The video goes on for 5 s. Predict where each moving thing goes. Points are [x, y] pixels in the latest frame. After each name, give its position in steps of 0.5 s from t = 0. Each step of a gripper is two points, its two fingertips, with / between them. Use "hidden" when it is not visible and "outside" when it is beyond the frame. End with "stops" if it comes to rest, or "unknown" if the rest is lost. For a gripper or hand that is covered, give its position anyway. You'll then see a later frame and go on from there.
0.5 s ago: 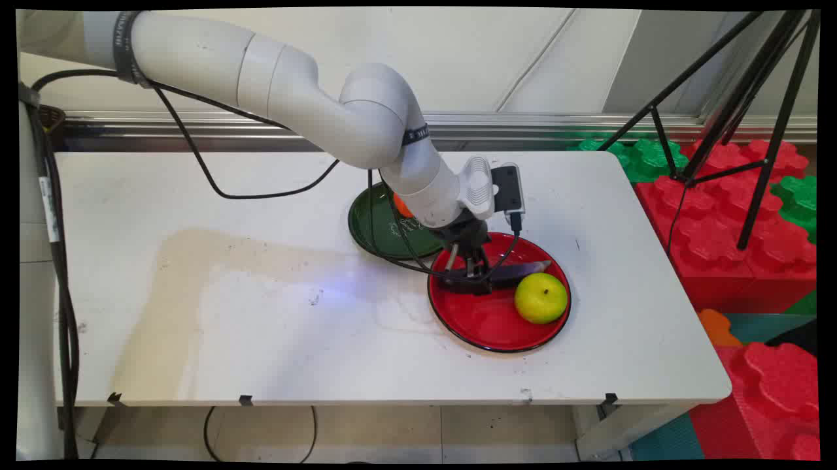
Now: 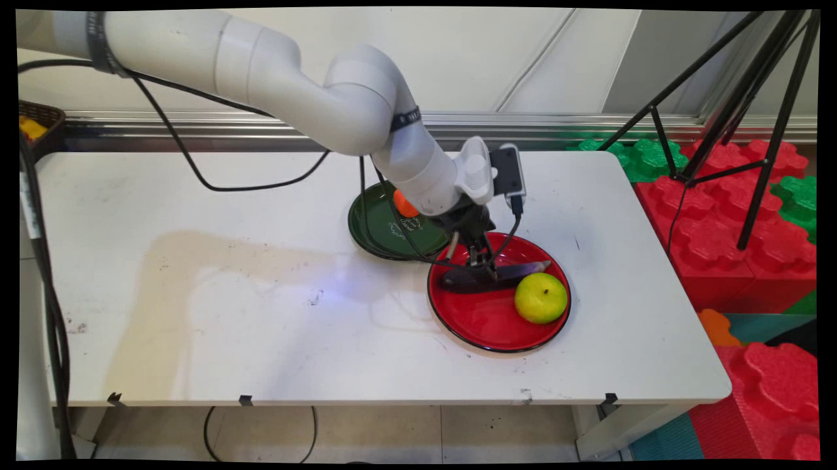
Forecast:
black two-finger gripper: [490, 281]/[485, 244] [477, 254]/[468, 210] [463, 227]/[451, 177] [406, 197]/[392, 146] [351, 187]/[334, 137] [331, 185]/[313, 136] [317, 184]/[298, 137] [339, 185]/[316, 140] [373, 186]/[349, 145] [398, 190]/[373, 154] [410, 197]/[386, 165]

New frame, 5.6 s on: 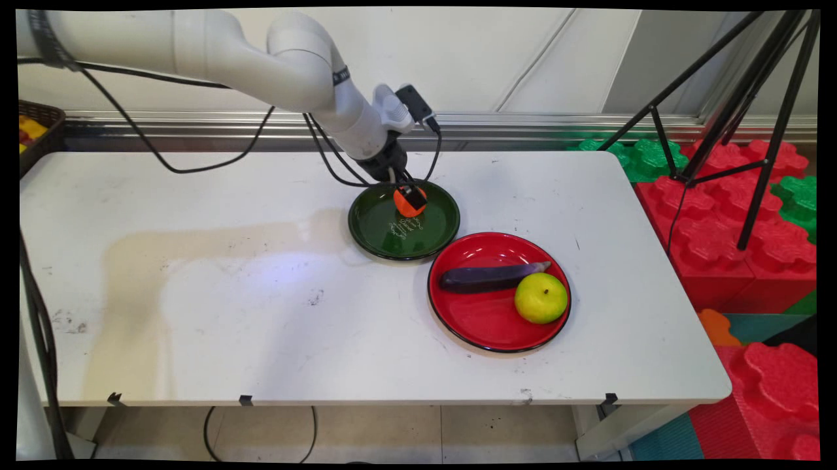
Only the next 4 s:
orange fruit: [411, 200] [411, 200] [412, 200] [405, 184] [382, 176] [361, 203] [352, 233] [344, 263] [339, 285]
black two-finger gripper: [424, 205]/[402, 178] [426, 212]/[403, 186] [422, 208]/[405, 189] [415, 192]/[399, 174] [391, 185]/[379, 163] [368, 216]/[361, 188] [357, 246]/[352, 218] [348, 277]/[344, 248] [341, 299]/[339, 270]

